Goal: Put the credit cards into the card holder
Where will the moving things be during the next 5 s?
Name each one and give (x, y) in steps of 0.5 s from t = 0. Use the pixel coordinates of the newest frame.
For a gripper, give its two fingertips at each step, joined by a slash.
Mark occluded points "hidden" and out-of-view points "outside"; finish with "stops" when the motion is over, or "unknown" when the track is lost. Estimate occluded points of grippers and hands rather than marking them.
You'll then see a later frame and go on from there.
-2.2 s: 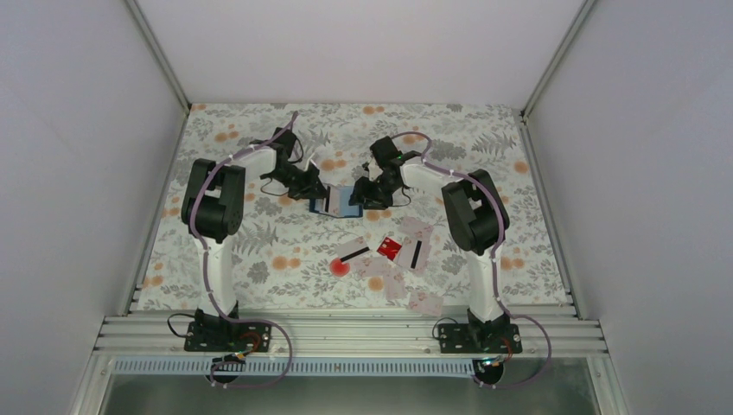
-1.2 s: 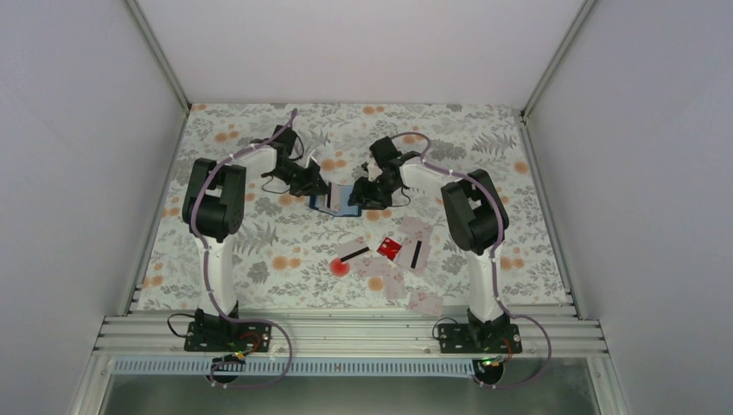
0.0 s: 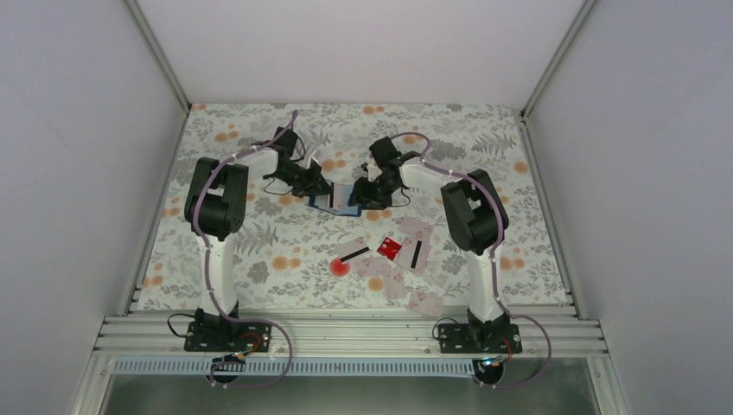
blue card holder: (336, 201) (335, 201) (334, 201) (335, 201) (337, 201) (342, 205) (344, 202) (346, 198) (347, 194) (347, 192) (346, 186)
pale card with black stripe: (328, 196) (331, 197) (334, 198) (337, 198) (340, 197) (343, 200) (346, 195) (348, 188) (349, 183) (349, 180) (348, 176)
robot's left gripper: (332, 193)/(332, 192) (337, 195)/(337, 195) (339, 197)/(343, 195) (340, 196)/(345, 194) (345, 195)/(346, 195) (350, 199)/(350, 199) (353, 203)/(353, 203) (355, 187)/(355, 187) (355, 181)/(355, 181) (354, 178)/(354, 178) (352, 173)/(353, 173)
robot's right gripper: (349, 204)/(362, 208) (349, 204)/(362, 208) (349, 205)/(362, 208) (349, 205)/(362, 208) (350, 206)/(362, 208) (357, 206)/(373, 209) (356, 200)/(372, 206) (352, 199)/(364, 206) (356, 193)/(368, 201) (357, 187)/(364, 192) (360, 184)/(361, 185)

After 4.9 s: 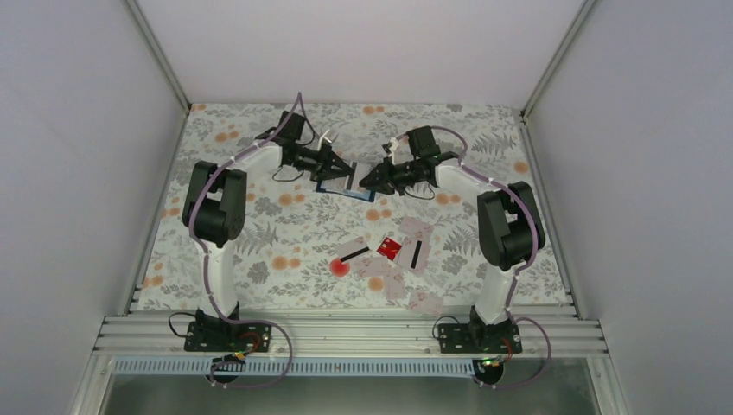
blue card holder: (346, 186) (348, 191) (352, 199) stops
pale card with black stripe: (348, 175) (346, 182) (349, 192) (349, 198) stops
robot's left gripper: (353, 173)/(353, 173) (352, 184)/(355, 179) (344, 195)/(352, 188) (326, 196)/(338, 192) (313, 205)/(325, 204) (315, 209)/(325, 208) (307, 206)/(319, 206) (291, 178)/(308, 180) (273, 163)/(307, 169) (272, 170)/(306, 177) (273, 170)/(307, 176)
robot's right gripper: (360, 184)/(362, 186) (359, 184)/(359, 185) (362, 196)/(362, 196) (364, 197)/(364, 197) (358, 200)/(361, 200) (338, 200)/(349, 202) (322, 188)/(334, 191) (358, 193)/(386, 195) (387, 234)/(418, 237) (391, 247)/(422, 251) (395, 253)/(423, 256)

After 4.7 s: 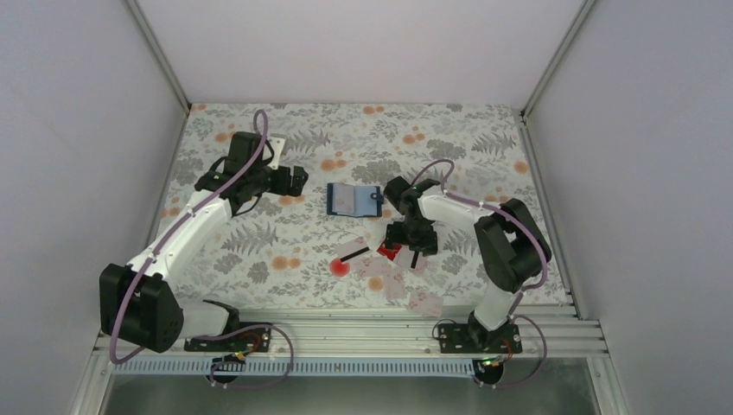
pale card with black stripe: (412, 253) (412, 253) (411, 253) (408, 252) (405, 251) (405, 251) (405, 251) (395, 259) stops
red credit card: (391, 249) (390, 249) (389, 249) (386, 249) (385, 249) (385, 249) (385, 249) (377, 253) stops
robot's left gripper: (273, 170)/(306, 176) (273, 170)/(306, 176) (274, 170)/(306, 176) (276, 169)/(309, 176) (281, 174)/(312, 181) (282, 175)/(312, 183) (283, 175)/(313, 183) stops
robot's right gripper: (393, 250)/(423, 254) (398, 253)/(422, 256) (399, 253)/(419, 255) (393, 250)/(411, 251) (391, 247)/(419, 248) (395, 250)/(414, 250) (393, 251)/(410, 250) (381, 262)/(398, 257) (370, 255)/(397, 251) (383, 268)/(411, 265) (388, 276)/(408, 274)

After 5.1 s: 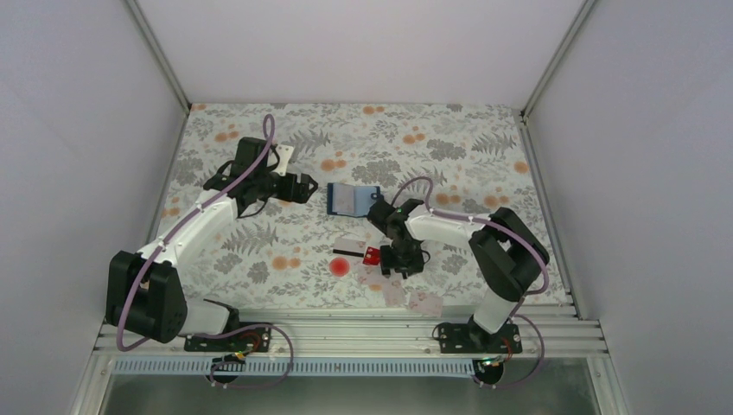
pale card with black stripe: (397, 265) (402, 269) (384, 245) (370, 224) (361, 208) (355, 197) (353, 183) (356, 166) (358, 158) (361, 154) (360, 134)
robot's left gripper: (288, 178)/(316, 185) (288, 179)/(317, 186) (298, 170)/(325, 174) (320, 187)/(339, 182) (334, 188)/(344, 182) (348, 185)/(351, 183) (352, 174)/(352, 174) (356, 154)/(356, 154) (355, 145)/(355, 145) (360, 145)/(360, 146) (349, 125)/(353, 131)
robot's right gripper: (389, 277)/(409, 275) (394, 280)/(414, 278) (383, 259)/(402, 257) (365, 232)/(384, 230) (353, 216)/(371, 213) (345, 204)/(363, 202) (338, 199)/(371, 195) (361, 168)/(377, 168) (364, 160)/(367, 159) (363, 159)/(363, 159) (362, 133)/(362, 133)

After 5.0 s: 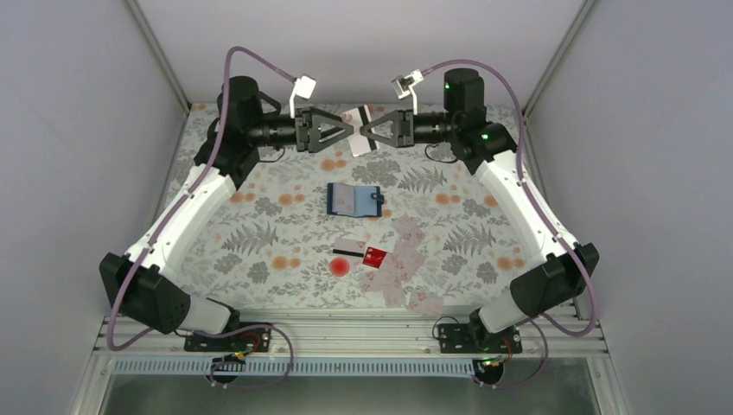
pale card with black stripe: (360, 131) (362, 104) (361, 101) (367, 101) (352, 148) (346, 180) (346, 196) (347, 199) stops
robot's left gripper: (348, 124)/(352, 129) (350, 109)/(350, 112) (353, 103)/(353, 104) (360, 96)/(360, 96) (345, 144)/(346, 144) (343, 179)/(343, 179) (343, 193)/(344, 193) stops
robot's right gripper: (362, 131)/(363, 131) (366, 103)/(366, 103) (366, 102)/(366, 102) (365, 101)/(375, 100) (387, 147)/(413, 154) (385, 179)/(409, 186) (379, 191)/(400, 198) (376, 195)/(396, 202) (374, 194)/(391, 201) (375, 199)/(384, 202) (376, 200)/(382, 201)

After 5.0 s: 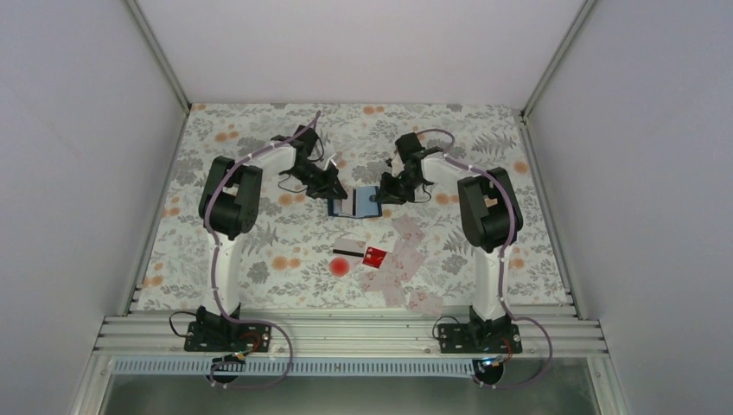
pale card with black stripe: (349, 202) (348, 203) (345, 203) (345, 202) (345, 201) (346, 201) (347, 199) (345, 193) (344, 187) (345, 191) (346, 196)
robot's left gripper: (346, 198)/(347, 198) (344, 200)/(345, 199) (341, 199)/(341, 199) (340, 194)/(340, 193) (341, 197)/(341, 196) (343, 197)/(343, 197) (342, 195)/(342, 195) (343, 187)/(343, 187) (341, 184)/(341, 184) (344, 184)/(344, 184) (345, 190)/(346, 190)

